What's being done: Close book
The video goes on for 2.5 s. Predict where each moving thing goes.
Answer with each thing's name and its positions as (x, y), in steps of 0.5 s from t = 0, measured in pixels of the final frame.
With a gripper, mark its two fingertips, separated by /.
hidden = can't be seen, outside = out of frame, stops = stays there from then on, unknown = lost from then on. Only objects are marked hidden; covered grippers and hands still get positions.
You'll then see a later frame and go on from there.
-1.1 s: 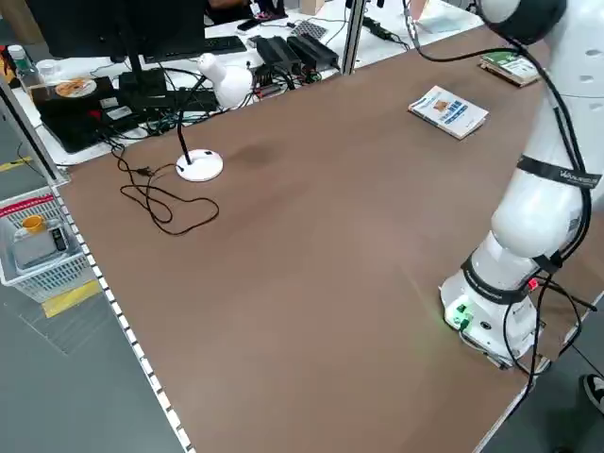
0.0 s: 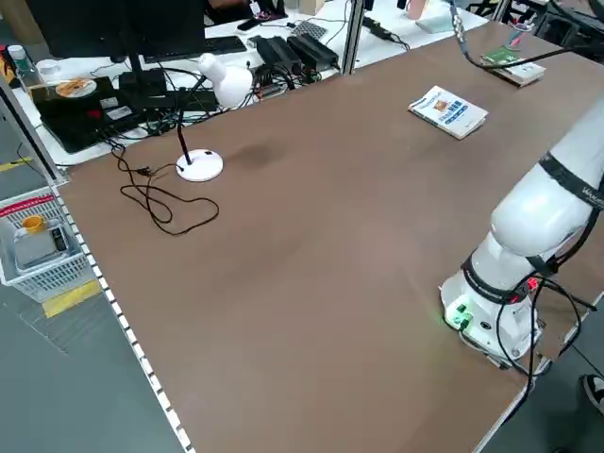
black two-finger gripper: (369, 9)/(401, 8) (352, 15)/(385, 11) (346, 20)/(379, 15) (343, 22)/(376, 18) (339, 22)/(372, 20) (336, 23)/(368, 22)

